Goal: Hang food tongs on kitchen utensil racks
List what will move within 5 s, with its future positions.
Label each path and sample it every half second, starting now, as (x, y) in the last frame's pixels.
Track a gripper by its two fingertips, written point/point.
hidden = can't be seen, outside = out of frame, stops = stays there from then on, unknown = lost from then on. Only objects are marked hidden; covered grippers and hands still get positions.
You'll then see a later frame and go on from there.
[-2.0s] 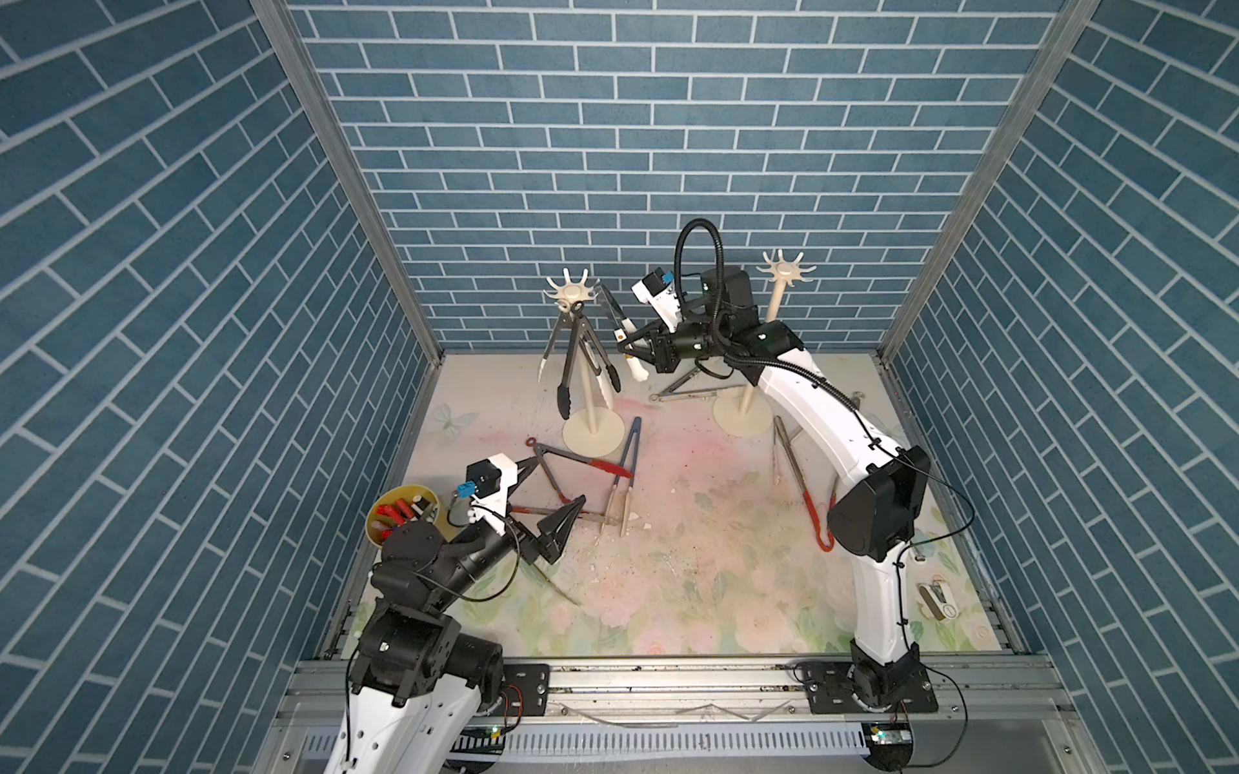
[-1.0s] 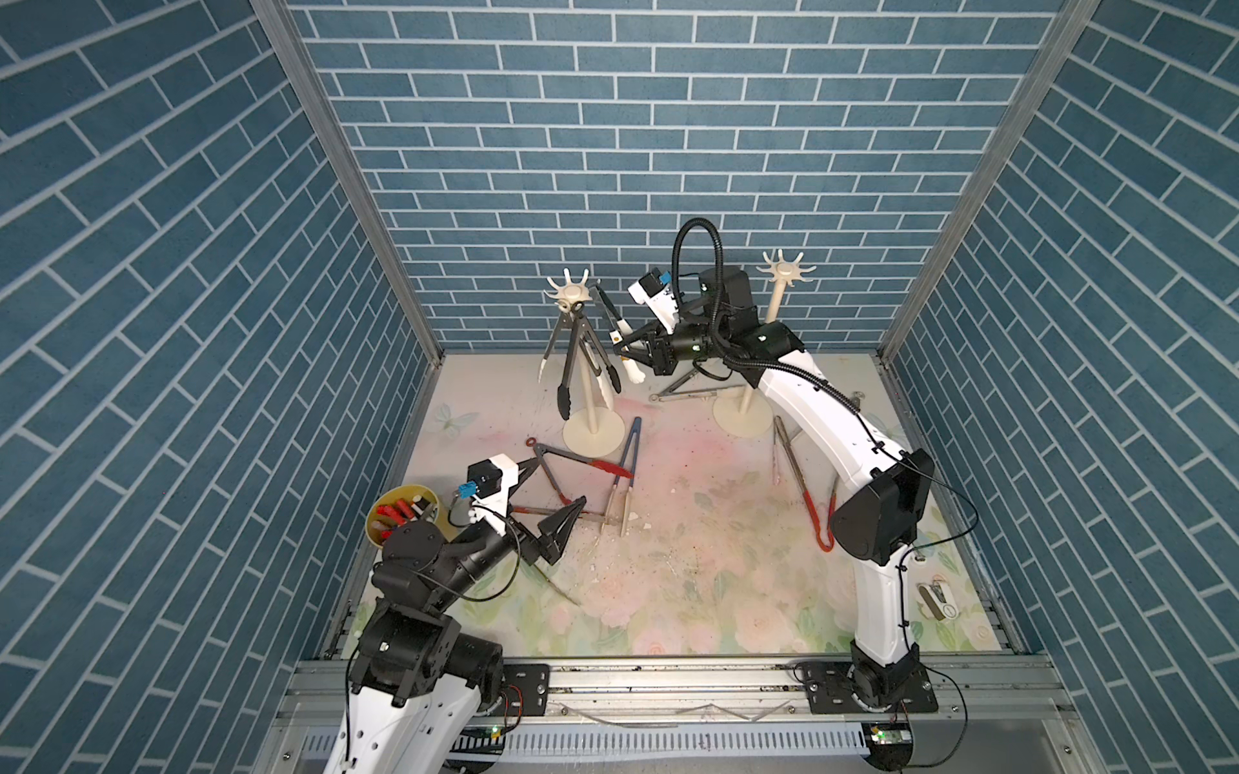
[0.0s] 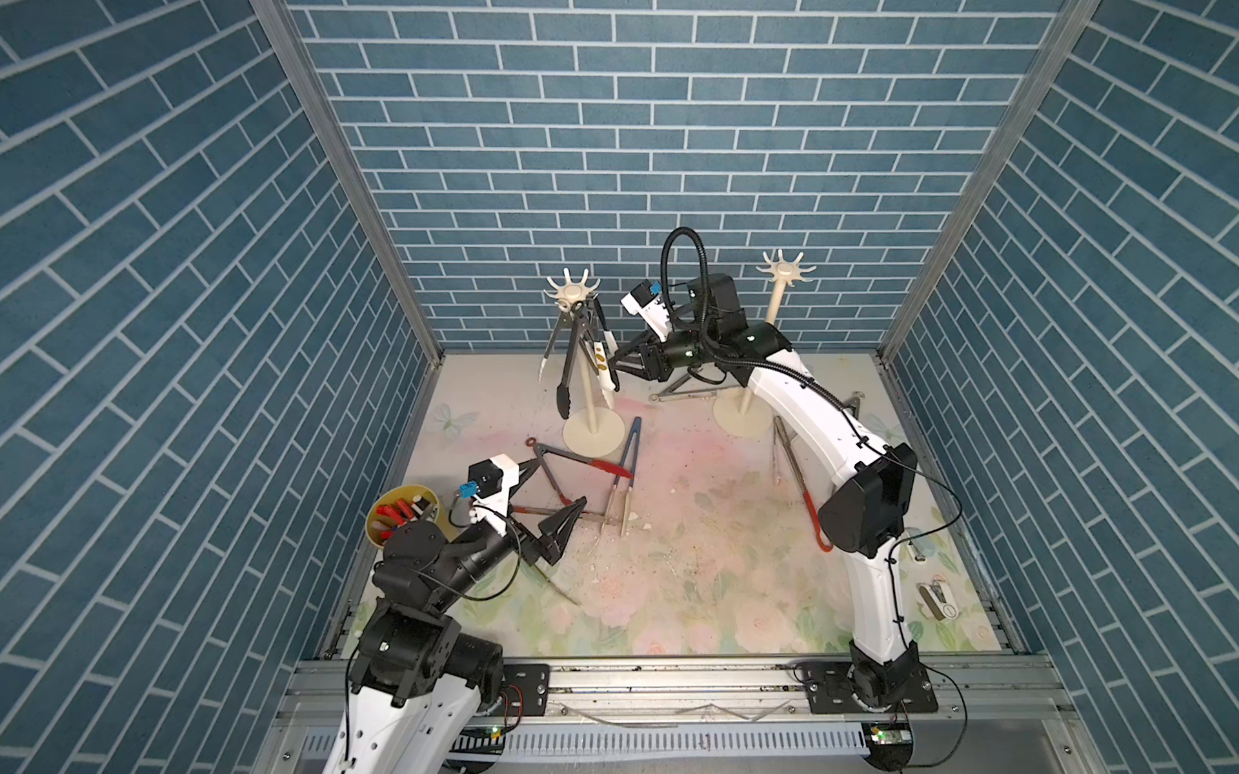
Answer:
red-handled steel tongs: (544, 534) (544, 534) (544, 534) (544, 534) (544, 534) (544, 534) (544, 534) (545, 531) (545, 513) (544, 487) (545, 460)
robot's left gripper: (541, 462)/(585, 498) (540, 463)/(585, 484) (522, 509)/(569, 502) (507, 543)/(553, 520) (493, 561)/(535, 533) (499, 562)/(532, 541) (509, 558)/(528, 547) (521, 545)/(525, 543) (523, 513)/(526, 513) (520, 482)/(523, 482) (522, 457)/(525, 457)
robot's right gripper: (608, 364)/(614, 357) (630, 408)/(651, 390) (662, 436)/(689, 416) (679, 461)/(706, 438) (691, 479)/(719, 456) (695, 482)/(723, 459) stops

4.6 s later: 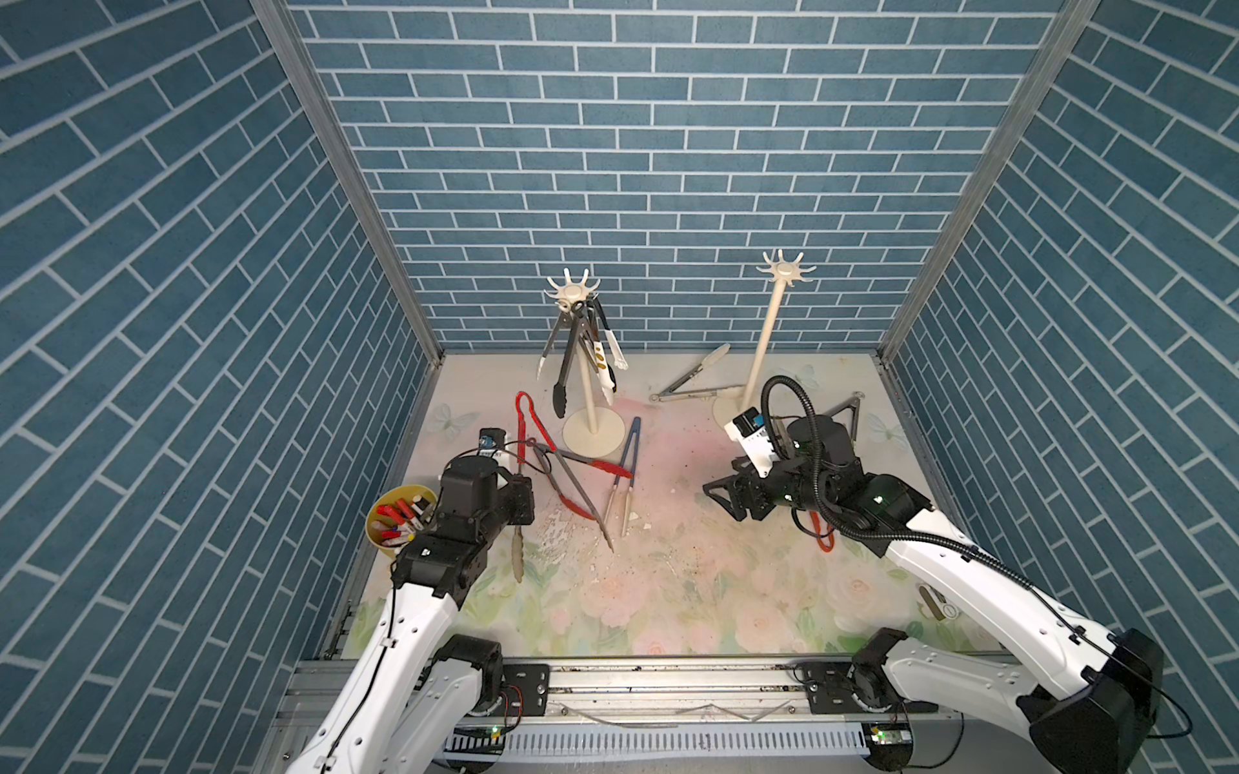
red-handled steel tongs: (544, 482) (546, 454) (542, 423) (538, 396) (530, 378) (527, 367) (529, 363) (534, 369) (540, 375) (546, 367) (547, 361)
robot's left gripper: (520, 479)/(523, 479) (522, 449)/(525, 450) (525, 415)/(528, 416) (519, 388)/(522, 389) (512, 370)/(515, 371) (514, 357)/(516, 358) (519, 354)/(520, 355) (528, 361)/(529, 363) (532, 369)/(534, 371) (522, 366)/(541, 378) (490, 338)/(532, 357)
robot's right gripper: (705, 489)/(732, 466) (705, 482)/(733, 456) (712, 468)/(743, 436) (718, 456)/(749, 422) (730, 447)/(765, 408) (733, 450)/(768, 410) (737, 451)/(772, 411) (740, 453)/(776, 412) (743, 455)/(778, 414) (743, 458)/(778, 417) (734, 462)/(771, 427)

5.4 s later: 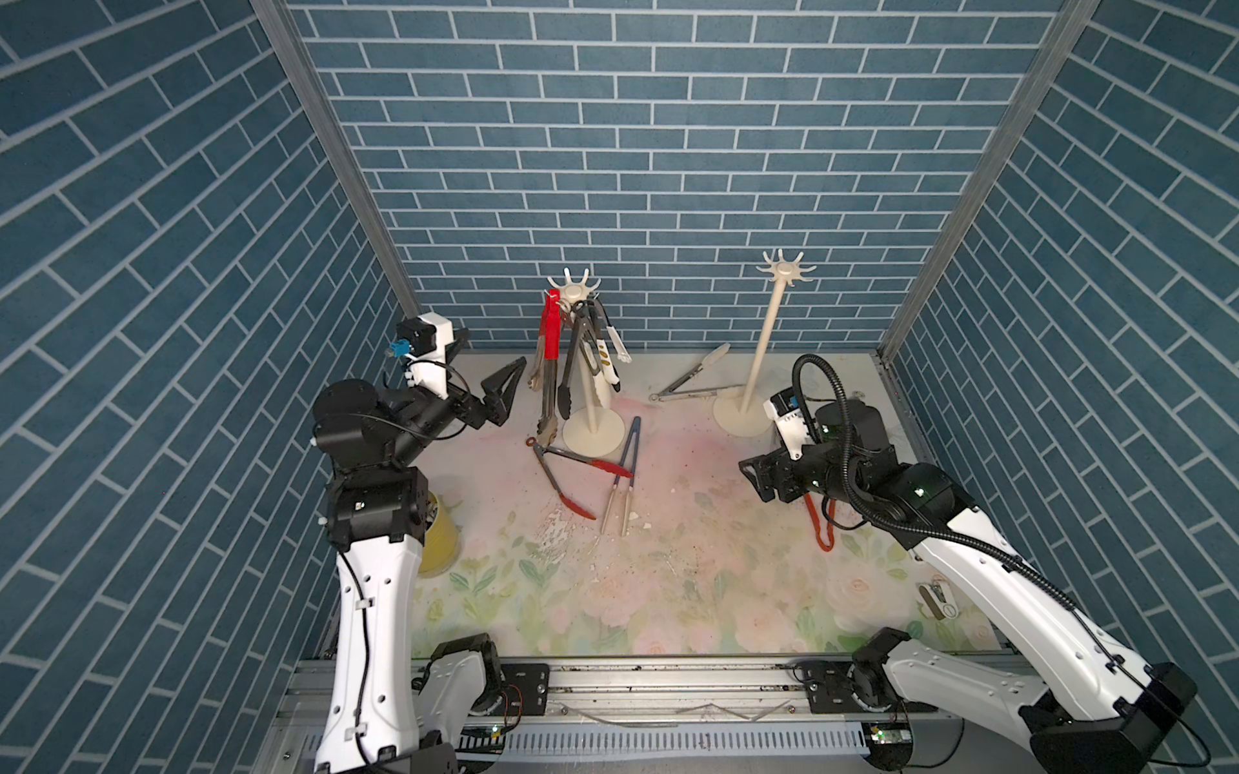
robot's left gripper: (469, 332)/(523, 360) (529, 366)/(578, 406) (581, 410)/(621, 457) (598, 427)/(634, 474) (602, 434)/(636, 483) stops
robot's right gripper: (742, 465)/(782, 445) (767, 472)/(803, 470) (789, 479)/(816, 484) (833, 481)/(855, 491) (859, 464)/(879, 476) (865, 446)/(881, 456) (858, 445)/(873, 454) (858, 441)/(874, 451) (855, 438)/(870, 448) (852, 434)/(865, 442) (849, 446)/(858, 451)

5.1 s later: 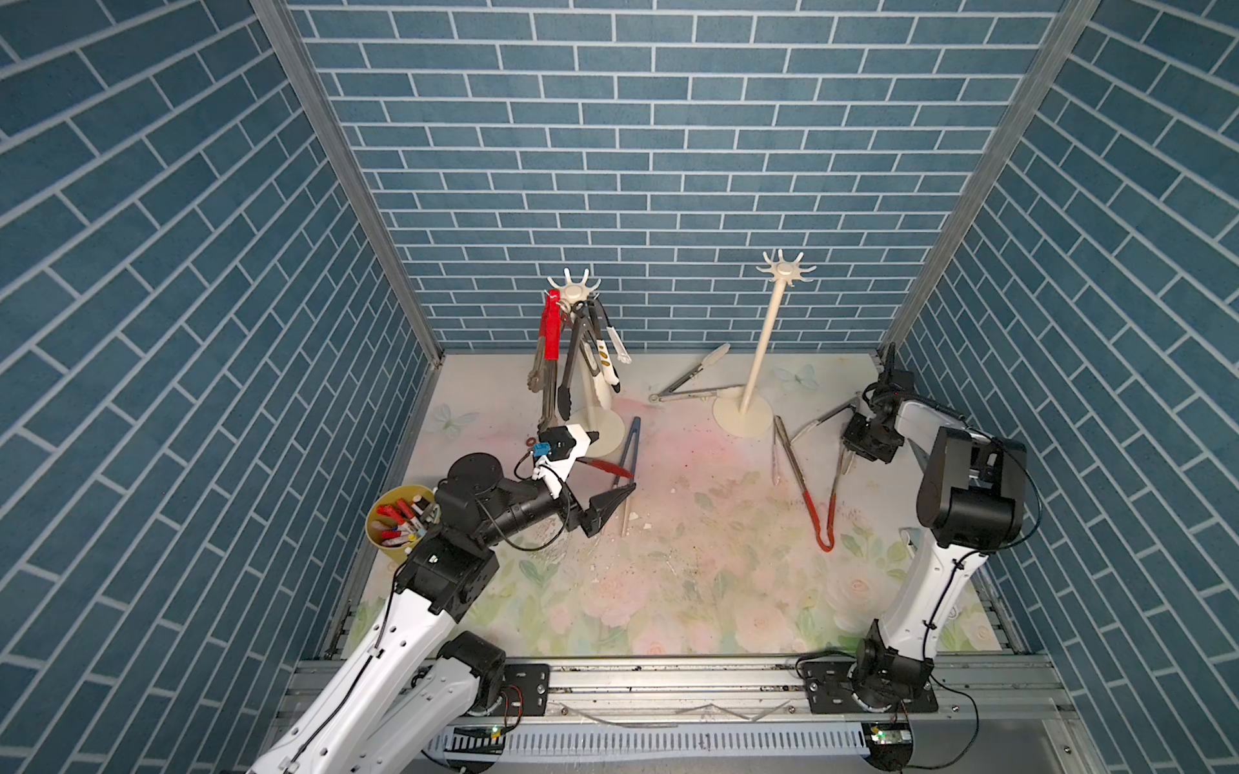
steel tongs with cream tips: (831, 432) (834, 430) (856, 402) (867, 382) (871, 346) (834, 328) (767, 339) (694, 329) (663, 333) (642, 342) (622, 352)
robot's left gripper: (600, 436)/(634, 485) (600, 437)/(634, 486) (600, 437)/(634, 486) (600, 437)/(634, 486) (598, 436)/(635, 478) (580, 421)/(622, 449) (531, 360)/(576, 371) (520, 327)/(558, 329) (530, 320)/(560, 321) (532, 314)/(559, 314) (530, 310)/(558, 310)
robot's right gripper: (849, 446)/(857, 451) (855, 448)/(858, 450) (871, 423)/(875, 425) (884, 401)/(888, 403) (880, 376)/(884, 377) (853, 358)/(857, 358) (787, 367)/(790, 366) (715, 350)/(718, 348) (681, 330)/(685, 328) (667, 340)/(670, 337) (652, 349)/(655, 346)

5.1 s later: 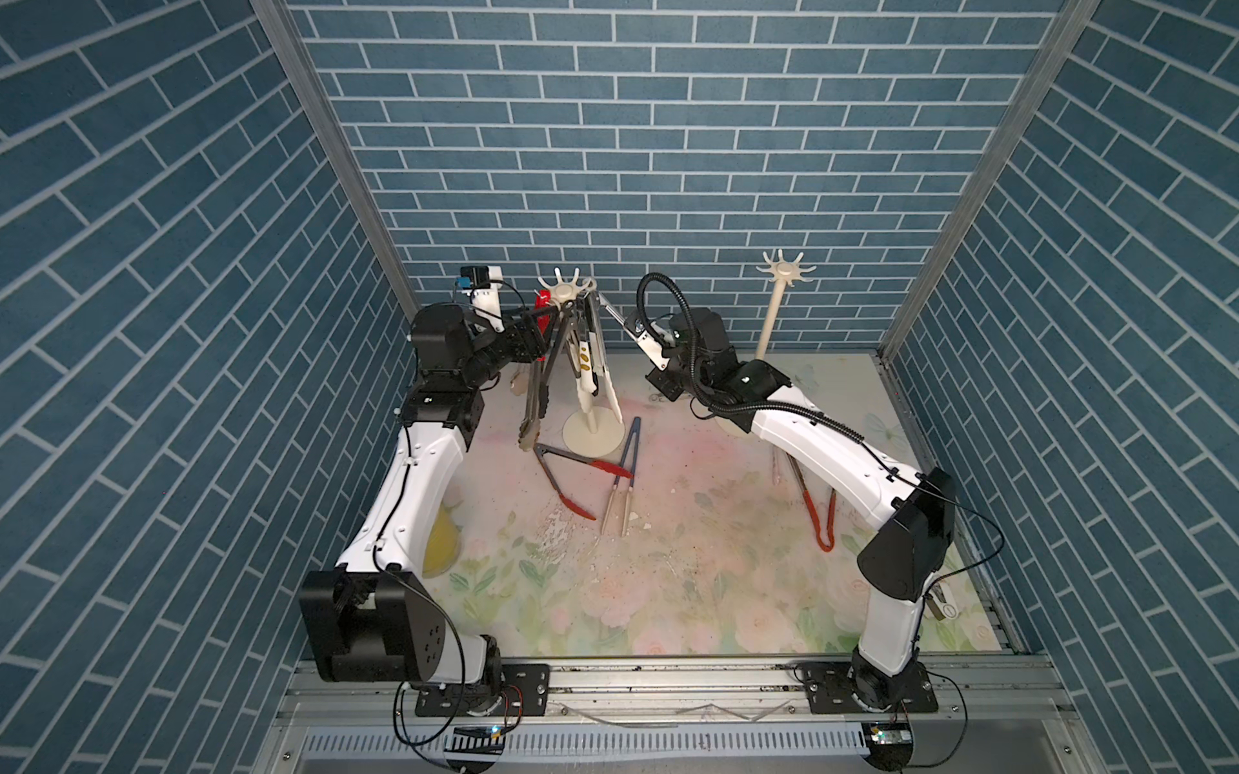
red-handled steel tongs: (536, 366) (536, 362) (540, 343) stops
steel tongs with cream tips: (618, 354) (618, 358) (619, 366) (631, 372) (657, 365) (673, 358) (654, 366) (642, 368) (633, 370) (630, 370) (622, 371)
robot's left gripper: (528, 310)/(555, 310) (520, 304)/(547, 302) (523, 295)/(547, 291) (523, 295)/(551, 290) (507, 294)/(545, 288) (479, 293)/(525, 292) (481, 330)/(528, 335) (491, 358)/(536, 365) (495, 366)/(540, 375) stops
robot's right gripper: (652, 353)/(655, 350) (656, 360)/(659, 356) (655, 367)/(658, 363) (668, 369)/(670, 366) (696, 371)/(699, 367) (707, 368)/(711, 365) (685, 377)/(688, 373) (668, 376)/(670, 373) (660, 376)/(663, 373) stops

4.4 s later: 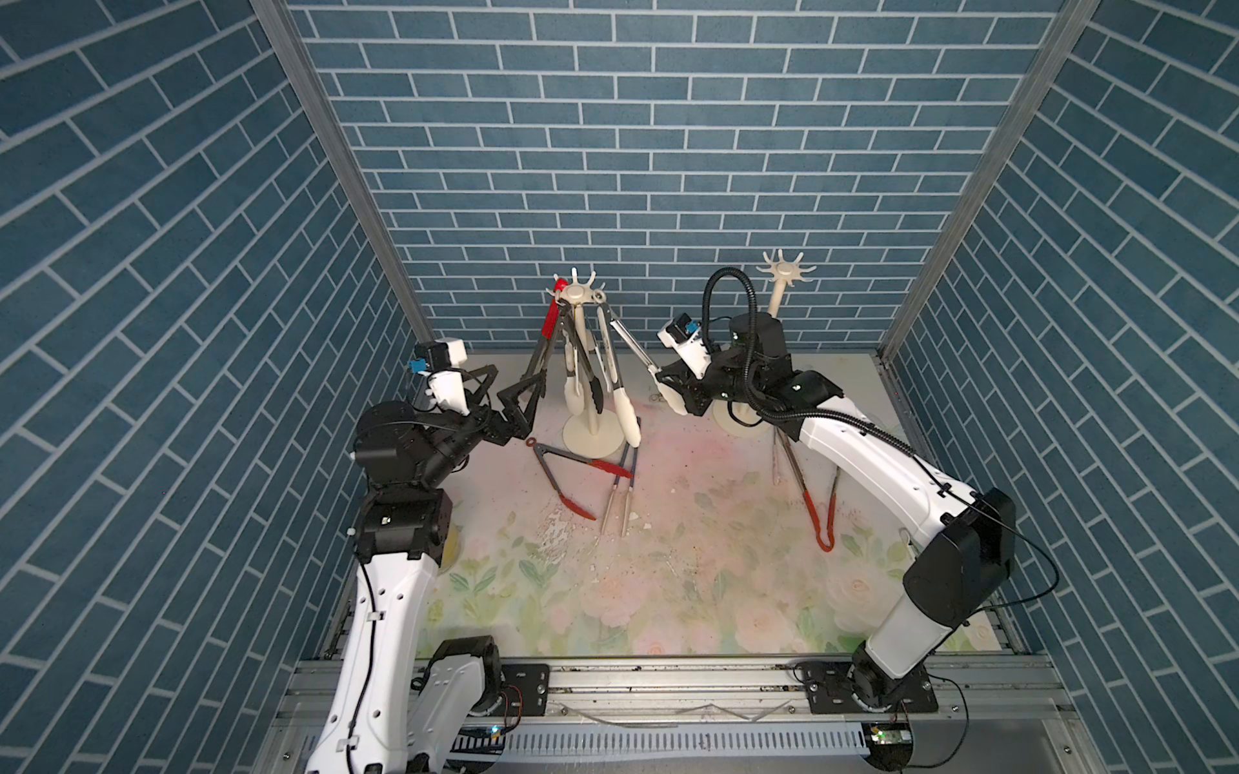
steel tongs with cream tips: (631, 370) (626, 373) (608, 365) stops
robot's left gripper: (495, 367)/(541, 377) (496, 370)/(541, 379) (496, 372)/(541, 382) (499, 378)/(545, 389) (502, 397)/(549, 409) (506, 416)/(553, 430) stops
robot's right gripper: (658, 375)/(660, 372) (655, 379)/(657, 376) (657, 384)/(665, 376) (667, 410)/(690, 399) (674, 448)/(700, 447) (652, 481)/(677, 482) (629, 490)/(652, 490) (626, 496)/(645, 496) (623, 499)/(640, 499) (629, 497)/(638, 497) (655, 499)/(659, 498)

